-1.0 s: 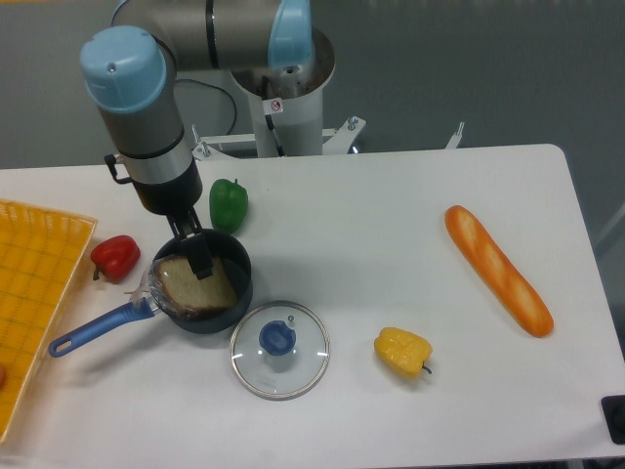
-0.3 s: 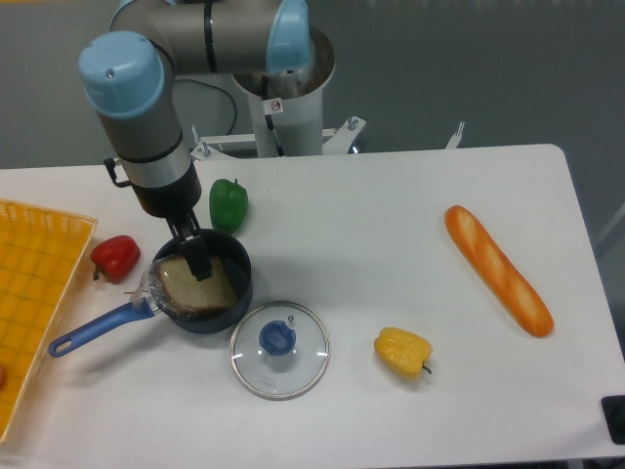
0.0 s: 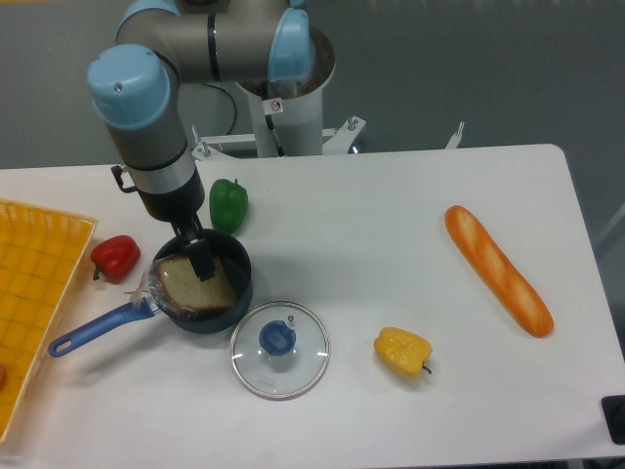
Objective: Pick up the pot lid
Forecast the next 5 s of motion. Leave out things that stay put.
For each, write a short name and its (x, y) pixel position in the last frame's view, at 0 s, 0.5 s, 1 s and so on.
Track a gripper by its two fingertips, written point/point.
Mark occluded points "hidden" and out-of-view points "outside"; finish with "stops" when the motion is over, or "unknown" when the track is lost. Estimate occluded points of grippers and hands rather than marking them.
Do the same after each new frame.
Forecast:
gripper: (208, 275)/(189, 231) (218, 292)/(192, 250) (286, 305)/(247, 269) (306, 320)/(263, 287) (311, 338)/(267, 307) (312, 351)/(270, 320) (308, 350)/(268, 319) (307, 352)/(267, 321) (305, 354)/(266, 323) (303, 355)/(264, 324) (296, 353)/(266, 327)

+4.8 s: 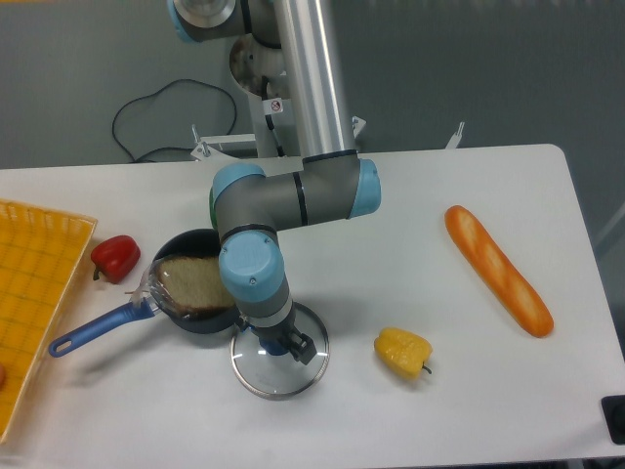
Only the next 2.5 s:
glass pot lid with blue knob: (280, 350) (282, 352) (282, 354) (282, 348) (267, 331) (250, 322)
gripper: (299, 355)/(263, 325) (294, 352)/(269, 332) (294, 356)/(273, 338) (294, 347)/(274, 326) (285, 333)/(265, 310) (247, 318)/(228, 294)

